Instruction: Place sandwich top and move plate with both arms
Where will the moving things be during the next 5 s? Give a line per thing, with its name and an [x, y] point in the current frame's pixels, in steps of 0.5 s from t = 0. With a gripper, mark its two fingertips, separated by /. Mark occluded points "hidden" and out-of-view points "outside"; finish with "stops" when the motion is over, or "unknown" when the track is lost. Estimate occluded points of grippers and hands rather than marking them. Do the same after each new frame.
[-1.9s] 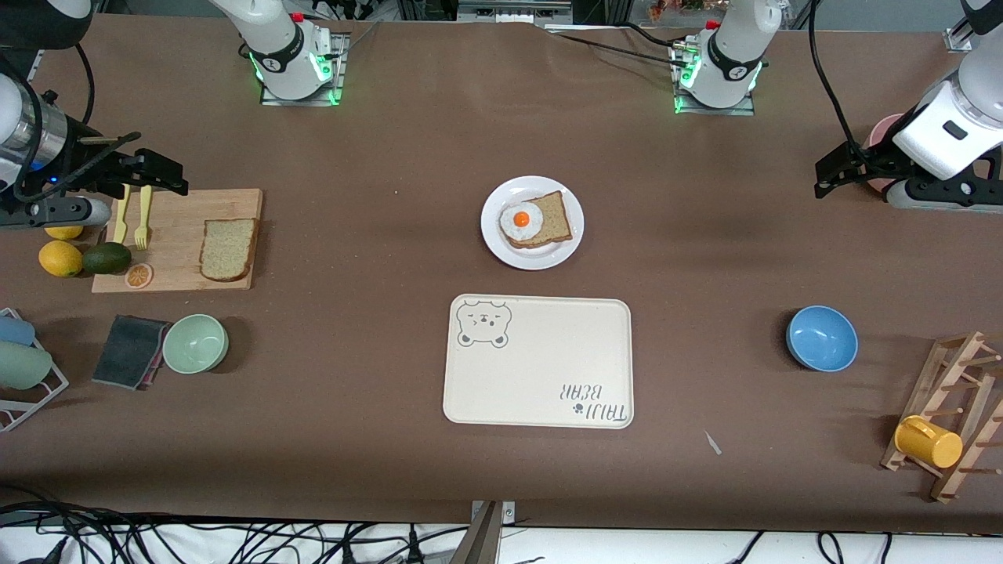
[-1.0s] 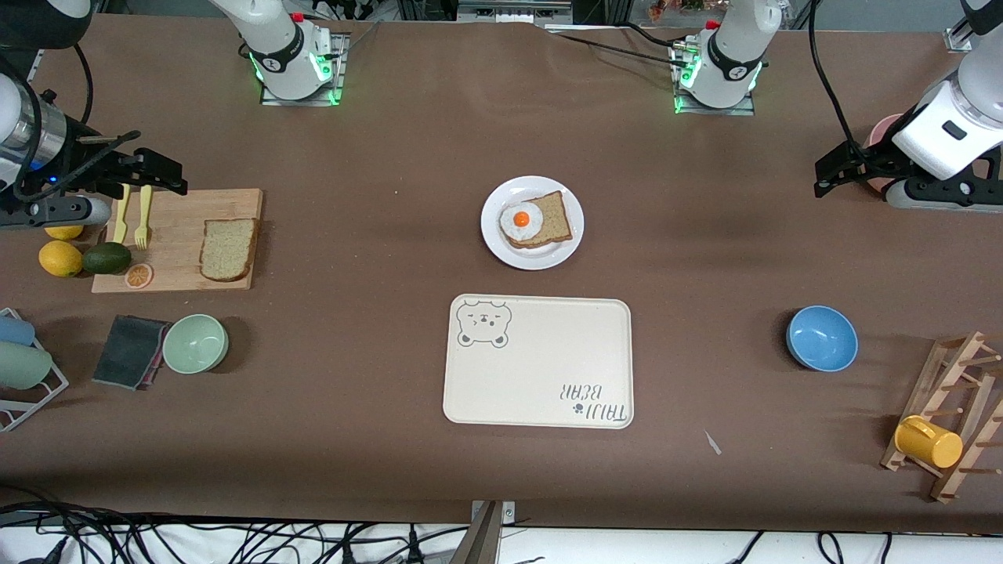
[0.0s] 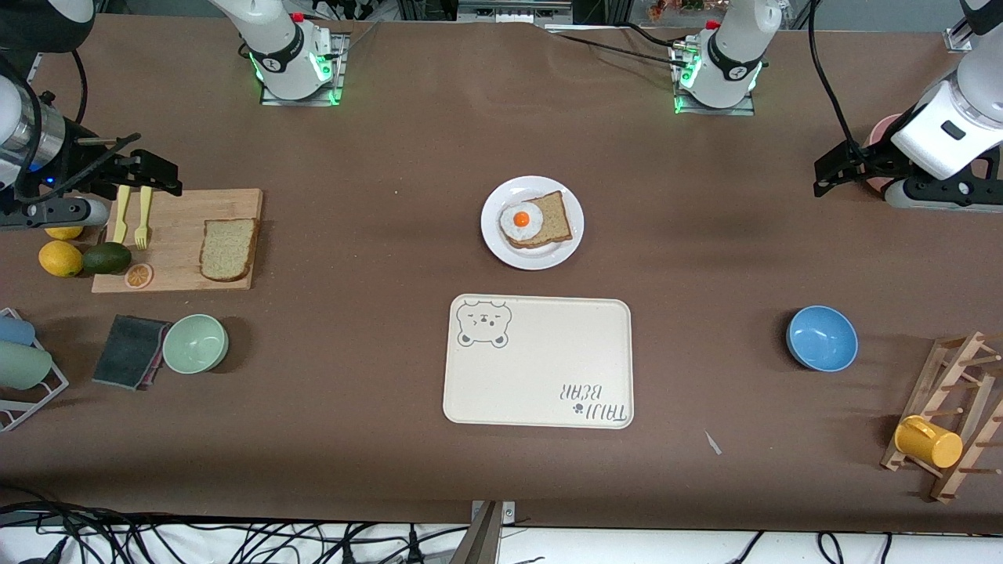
robot's left gripper: [817, 191]/[878, 195] [816, 190]/[878, 194] [815, 190]/[876, 194] [795, 178]/[855, 184] stops
robot's right gripper: [119, 194]/[178, 190] [119, 195]/[178, 191] [121, 207]/[180, 204] [141, 233]/[197, 231] [178, 260]/[228, 259] [211, 268]/[257, 270] [230, 262]/[273, 264] [243, 254]/[269, 255] [237, 252]/[262, 253] [232, 250]/[256, 251] [238, 249]/[252, 250]

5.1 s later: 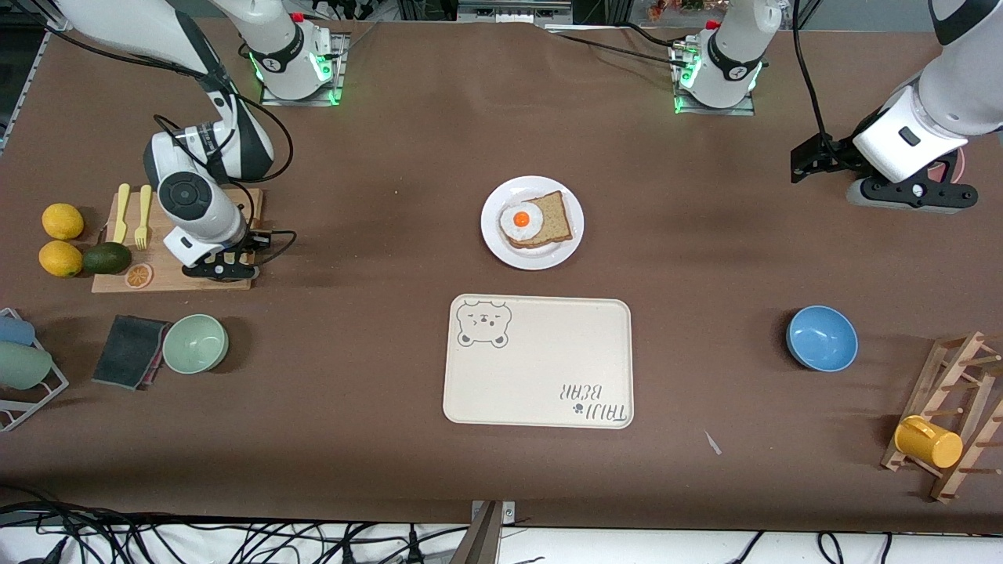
plain bread slice: [227, 249] [227, 249] [234, 253] [262, 268] [345, 265] [424, 232] [477, 205] [499, 211] [506, 219] [511, 222] [516, 214]
robot's right gripper: [242, 249]/[250, 250] [245, 249]/[248, 249] [248, 253]/[250, 253] [267, 250]/[270, 250] [361, 242]/[364, 242] [448, 214]/[451, 214] [501, 182]/[503, 183] [524, 200]/[526, 200] [534, 209]/[536, 209] [523, 213]/[545, 221] [480, 220]/[522, 238]

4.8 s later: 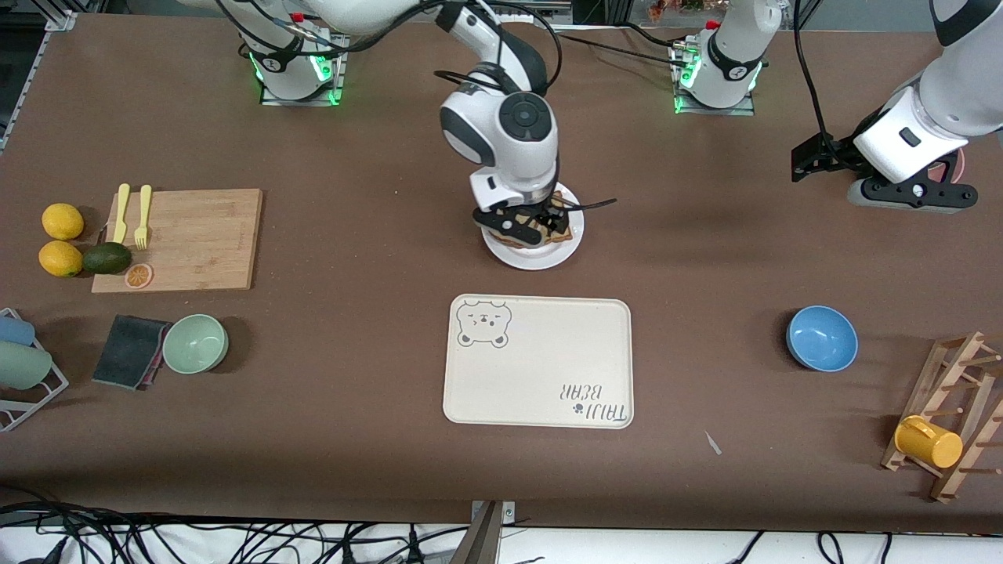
plain bread slice: [516, 215] [517, 212] [517, 211] [517, 211] [517, 211] [517, 211] [517, 211] [517, 211] [515, 211] [512, 219] [503, 232]
robot's left gripper: [795, 175]/[855, 181] [791, 176]/[851, 182] [728, 188]/[778, 199] [648, 212]/[692, 228] [585, 237]/[618, 252] [571, 252]/[593, 268] [559, 253]/[575, 272] [549, 251]/[562, 268] [549, 252]/[551, 256] [550, 254]/[551, 257] [548, 266]/[549, 268]
robot's right gripper: [508, 215]/[548, 231] [384, 231]/[434, 244] [240, 237]/[295, 242] [129, 224]/[187, 226] [124, 220]/[182, 222] [131, 223]/[189, 226] stops

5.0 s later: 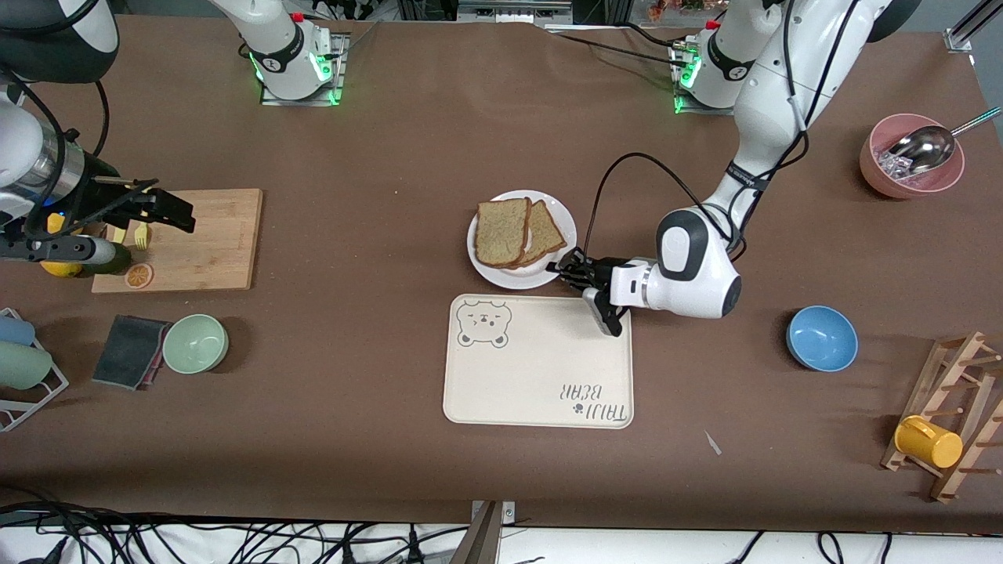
plain bread slice: [501, 233] [511, 267] [506, 308] [502, 346] stops
white round plate: [522, 240] [533, 272] [528, 311] [524, 347] stops
bread slice with fried egg: [530, 235] [544, 266] [538, 303] [533, 337] stops
robot's left gripper: [548, 267]/[549, 269] [567, 298]/[568, 300] [565, 342]/[567, 343] [561, 365]/[563, 366] [563, 364]/[564, 365] [562, 358]/[575, 372] [588, 343]/[609, 362] [626, 328]/[659, 345] [687, 314]/[738, 321] [776, 260]/[836, 260] [819, 212]/[880, 208]

